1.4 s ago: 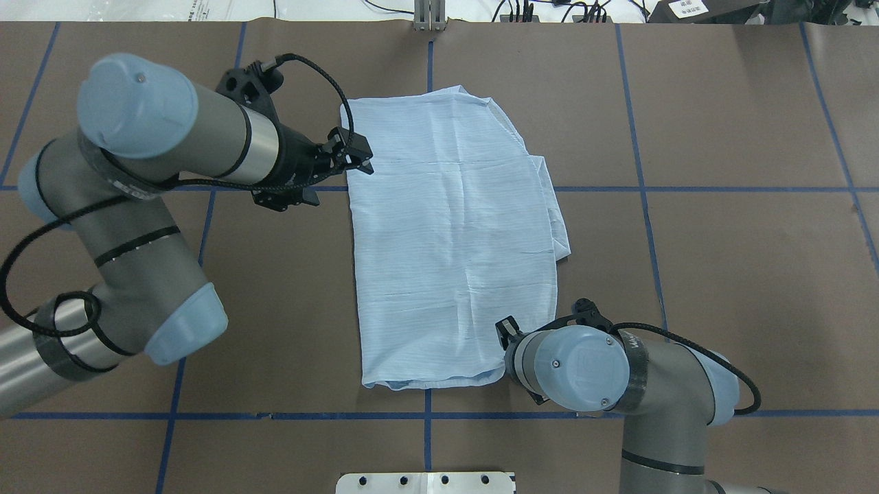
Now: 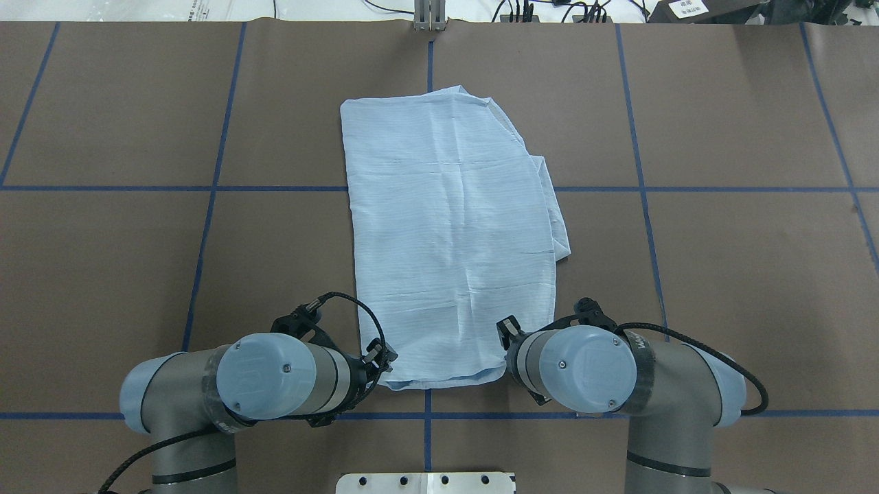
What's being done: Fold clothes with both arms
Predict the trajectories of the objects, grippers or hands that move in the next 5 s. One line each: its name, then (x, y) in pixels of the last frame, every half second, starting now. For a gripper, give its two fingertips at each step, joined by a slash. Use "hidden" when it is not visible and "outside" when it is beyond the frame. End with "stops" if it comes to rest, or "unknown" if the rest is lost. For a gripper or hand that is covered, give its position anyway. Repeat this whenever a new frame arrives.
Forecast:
light blue shirt: (450, 239) (450, 239) (450, 239) (450, 235) (450, 227) (449, 219) (446, 209) (443, 199) stops
robot's left gripper: (352, 399)/(386, 366) (361, 395)/(383, 374) (378, 386)/(378, 386) (378, 398)/(378, 398) (358, 322)/(358, 322) (349, 186)/(349, 185) (344, 140)/(344, 140) (312, 117)/(329, 105) (262, 102)/(304, 82) (128, 80)/(176, 85) outside
robot's right gripper: (511, 357)/(512, 358) (510, 357)/(510, 358) (510, 356)/(511, 357) (519, 362)/(520, 362) (529, 294)/(529, 294) (502, 184)/(502, 185) (472, 147)/(473, 148) (488, 113)/(505, 132) (551, 92)/(589, 121) (689, 89)/(735, 106) (859, 93)/outside

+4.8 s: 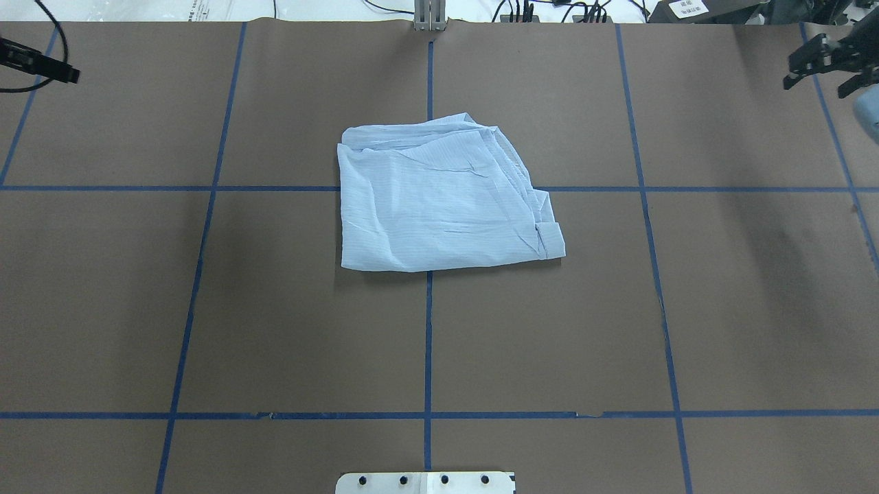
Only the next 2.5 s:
robot's left gripper: (20, 57)/(71, 76) outside outside outside stops
robot's right gripper: (790, 86)/(841, 93) outside outside outside outside outside

